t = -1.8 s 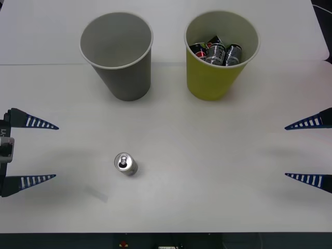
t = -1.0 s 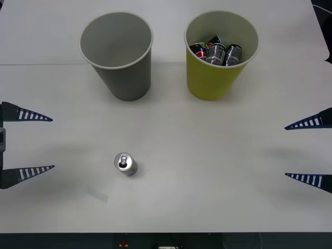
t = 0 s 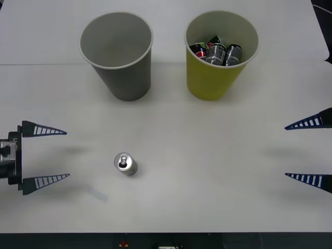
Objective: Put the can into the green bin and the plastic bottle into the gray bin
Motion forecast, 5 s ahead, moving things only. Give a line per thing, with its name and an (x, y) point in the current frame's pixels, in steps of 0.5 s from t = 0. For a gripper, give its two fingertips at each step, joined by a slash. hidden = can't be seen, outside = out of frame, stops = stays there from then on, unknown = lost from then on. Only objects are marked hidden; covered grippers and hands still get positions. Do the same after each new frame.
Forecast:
black soda can: (126, 164) (126, 164) (126, 164) (126, 164) (126, 164) (125, 161) (125, 158) (119, 157) (113, 151) (111, 140) (111, 127)
robot's left gripper: (67, 174)/(65, 136) (79, 176)/(75, 140) (96, 174)/(90, 141) (116, 173)/(109, 142) (133, 174)/(126, 142) (140, 170)/(133, 144) (136, 159)/(135, 156) (128, 159)/(127, 157) (123, 155)/(123, 153) (118, 147)/(118, 144) (120, 132)/(119, 129)

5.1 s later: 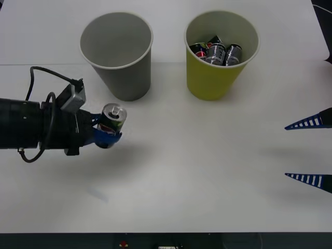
black soda can: (110, 126) (123, 98) (135, 71) (168, 51) (204, 34) (240, 16) (239, 29) (235, 45) (234, 48) stops
robot's left gripper: (120, 129)/(119, 127) (125, 113)/(123, 111) (141, 75)/(140, 73) (190, 32)/(188, 30) (229, 13)/(227, 12) (245, 20)/(241, 18) (261, 31)/(233, 12) (243, 37)/(216, 14) (196, 68)/(176, 38) (143, 117)/(132, 81) (98, 143)/(96, 104)

